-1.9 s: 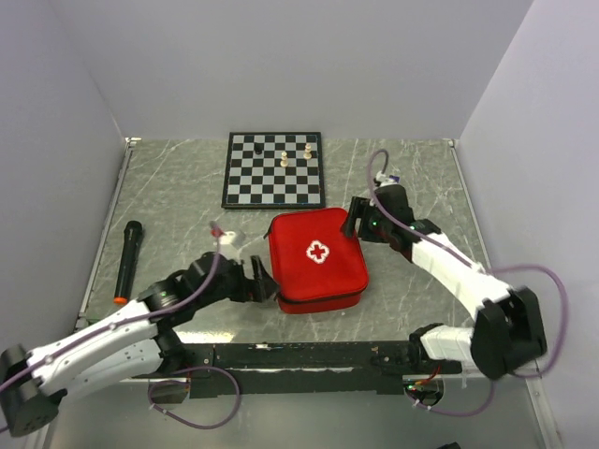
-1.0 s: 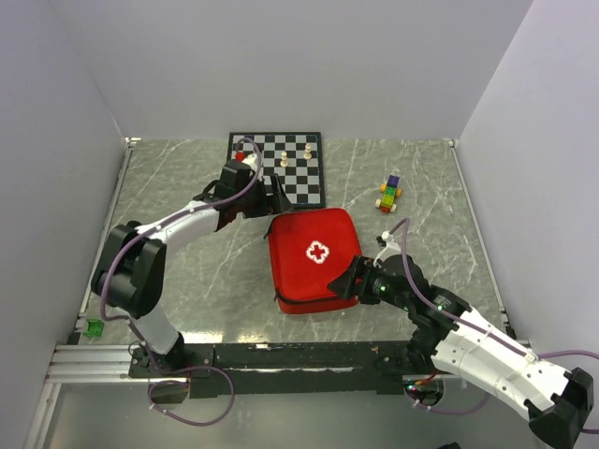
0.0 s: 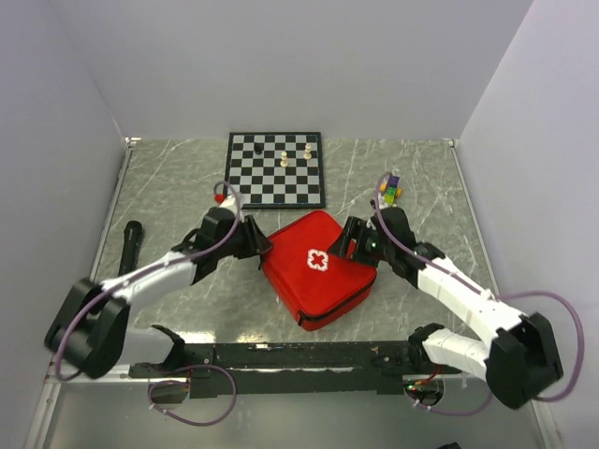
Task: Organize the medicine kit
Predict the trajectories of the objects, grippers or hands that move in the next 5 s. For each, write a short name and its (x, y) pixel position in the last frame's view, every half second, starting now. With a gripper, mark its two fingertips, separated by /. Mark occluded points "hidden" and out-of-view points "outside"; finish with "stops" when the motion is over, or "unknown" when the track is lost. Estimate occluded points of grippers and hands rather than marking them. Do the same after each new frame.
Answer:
red first aid kit: (317, 269) (317, 269) (316, 269) (291, 265) (278, 262) stops
robot's left gripper: (262, 246)/(272, 244) (222, 245)/(248, 233) (268, 229)/(292, 224) (250, 258)/(271, 252) (211, 260)/(236, 246) (235, 258)/(261, 250) (227, 241)/(252, 230) (229, 237)/(253, 225) (231, 236)/(254, 224) (230, 235)/(253, 223) (229, 232)/(251, 220)
robot's right gripper: (330, 251)/(350, 257) (354, 263)/(375, 268) (354, 296)/(375, 304) (334, 280)/(355, 285) (330, 251)/(352, 252) (324, 284)/(344, 280) (335, 260)/(359, 263) (314, 232)/(336, 234) (311, 231)/(332, 233) (307, 226)/(328, 227) (306, 231)/(327, 232)

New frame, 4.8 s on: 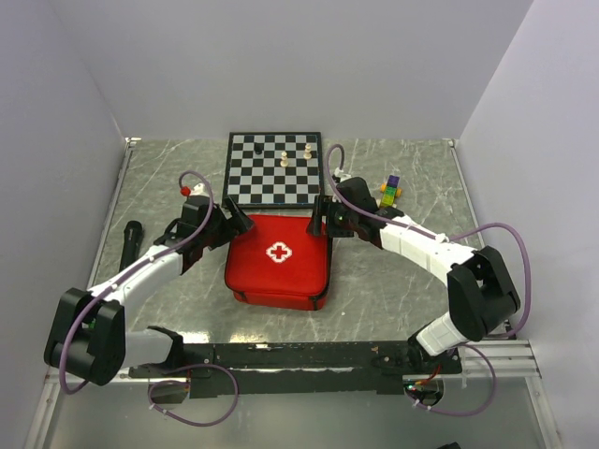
robot's left gripper: (229, 234)/(252, 222) (234, 230)/(251, 222) (238, 229)/(255, 222) (229, 229)/(252, 218) (225, 225)/(246, 215) (228, 226)/(252, 216) (253, 236)/(273, 230) (265, 262)/(285, 258) (261, 265)/(281, 260) stops
robot's right gripper: (307, 230)/(328, 231) (302, 234)/(322, 234) (310, 235)/(328, 234) (325, 244)/(346, 244) (326, 243)/(348, 245) (325, 249)/(346, 250) (315, 296)/(336, 287) (316, 310)/(334, 304) (306, 308)/(326, 302) (318, 305)/(336, 302) (321, 306)/(343, 300)

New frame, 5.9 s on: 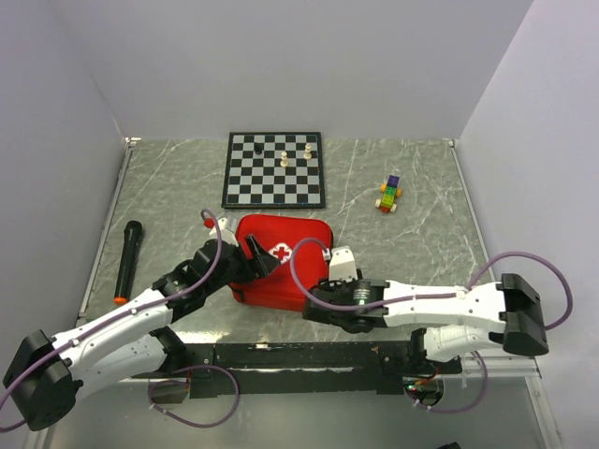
robot's left gripper: (258, 266)/(278, 261) (257, 267)/(277, 261) (256, 267)/(276, 262) (255, 268)/(275, 262) (253, 268)/(273, 262) (252, 267)/(272, 261) (250, 266)/(269, 260) (249, 266)/(268, 260) stops
robot's right gripper: (333, 303)/(352, 298) (304, 306)/(326, 296) (316, 299)/(337, 293) (337, 298)/(360, 293) (321, 297)/(343, 289) (346, 294)/(366, 290) (317, 295)/(340, 286) (328, 292)/(350, 286) (343, 294)/(365, 288) (328, 292)/(349, 285) (320, 298)/(338, 291)

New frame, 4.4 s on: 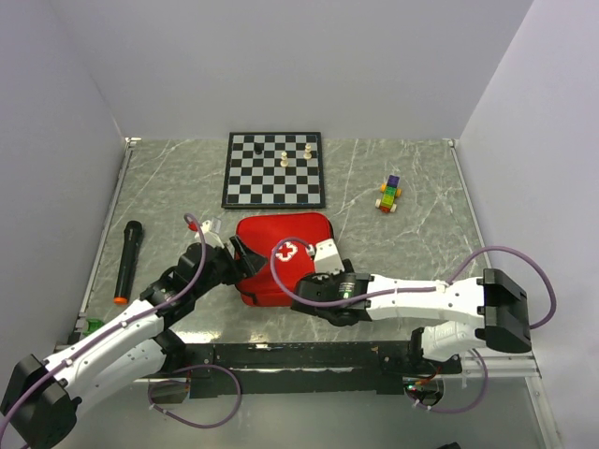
red first aid kit: (285, 259) (285, 259) (285, 259) (285, 258) (282, 258) (273, 258) (263, 254) (269, 252) (277, 251) (272, 250) (269, 252)
robot's left gripper: (247, 265)/(266, 259) (246, 264)/(265, 258) (243, 263)/(261, 257) (242, 263)/(260, 256) (239, 264)/(257, 257) (220, 270)/(239, 257) (235, 290)/(253, 275) (237, 282)/(250, 270) (235, 274)/(246, 264) (213, 263)/(233, 246) (226, 285)/(241, 270)
robot's right gripper: (327, 293)/(349, 285) (322, 299)/(341, 291) (320, 298)/(337, 291) (326, 295)/(332, 292) (326, 296)/(328, 295) (293, 306)/(295, 304) (283, 303)/(283, 303) (294, 304)/(294, 304) (303, 302)/(303, 302) (289, 305)/(289, 305) (259, 311)/(259, 311)

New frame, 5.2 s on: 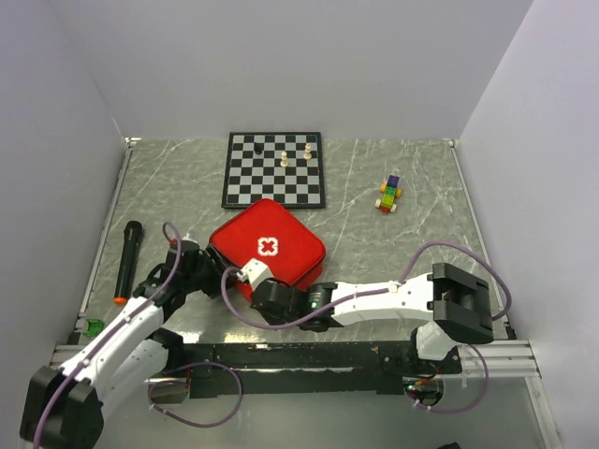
red first aid kit: (268, 253) (280, 253) (279, 254) (271, 259) (252, 260) (246, 259) (252, 257) (253, 258) (237, 263) (240, 262) (242, 259)
robot's left gripper: (233, 282)/(244, 271) (243, 270)/(244, 269) (241, 269)/(242, 268) (212, 256)/(230, 244) (193, 259)/(216, 241) (209, 272)/(228, 250) (220, 260)/(236, 238) (202, 260)/(220, 238) (192, 278)/(210, 253) (218, 272)/(232, 250) (225, 268)/(237, 250)
robot's right gripper: (265, 312)/(265, 312) (283, 310)/(283, 310) (320, 290)/(320, 290) (315, 300)/(315, 300) (265, 310)/(265, 310) (270, 312)/(270, 312) (297, 292)/(297, 292) (296, 300)/(296, 300) (248, 311)/(248, 311) (257, 312)/(257, 312) (281, 290)/(281, 290)

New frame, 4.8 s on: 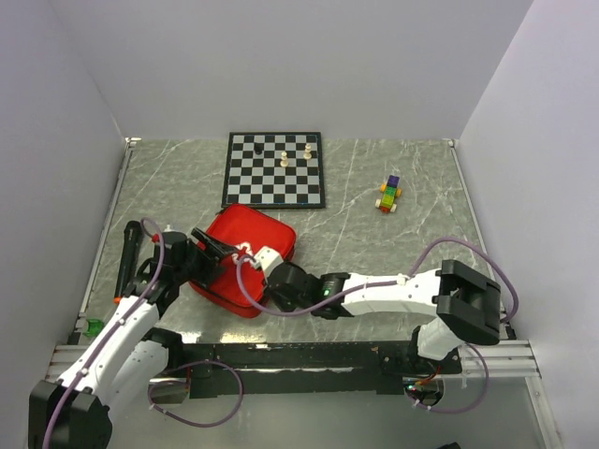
red first aid kit: (241, 260) (244, 258) (268, 262) (263, 263) (251, 253) (254, 251) (262, 251) (262, 255) (251, 246) stops
robot's left gripper: (223, 269)/(235, 251) (226, 267)/(238, 249) (227, 256)/(245, 236) (219, 232)/(244, 215) (212, 280)/(231, 258) (226, 268)/(244, 246) (228, 256)/(246, 236) (217, 235)/(242, 218) (220, 266)/(240, 247) (233, 254)/(250, 238) (237, 249)/(254, 233)
robot's right gripper: (275, 296)/(275, 296) (298, 258)/(298, 258) (321, 271)/(321, 271) (300, 297)/(300, 297) (282, 286)/(282, 286) (290, 284)/(290, 284) (312, 275)/(312, 275) (303, 302)/(303, 302) (264, 299)/(264, 299) (274, 298)/(274, 298) (297, 284)/(297, 284)

